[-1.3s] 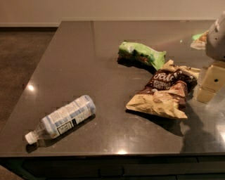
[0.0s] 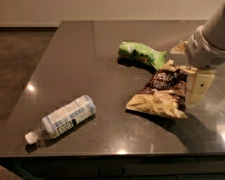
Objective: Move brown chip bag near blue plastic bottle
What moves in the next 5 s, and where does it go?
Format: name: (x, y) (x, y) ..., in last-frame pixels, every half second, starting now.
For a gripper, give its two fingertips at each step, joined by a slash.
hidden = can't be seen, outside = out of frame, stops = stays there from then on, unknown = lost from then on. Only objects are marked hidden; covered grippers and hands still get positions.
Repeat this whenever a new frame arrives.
brown chip bag: (166, 91) (166, 91) (166, 91) (166, 91) (166, 92) (168, 91) (171, 91) (164, 89) (151, 87) (139, 88) (132, 89)
robot gripper: (171, 52)/(189, 106) (161, 61)/(197, 111) (155, 69)/(198, 115) (150, 75)/(195, 120) (148, 84)/(187, 120) (152, 89)/(173, 109) (155, 90)/(160, 99) (146, 85)/(150, 92) (133, 79)/(138, 87) (122, 79)/(126, 87) (114, 80)/(119, 87)

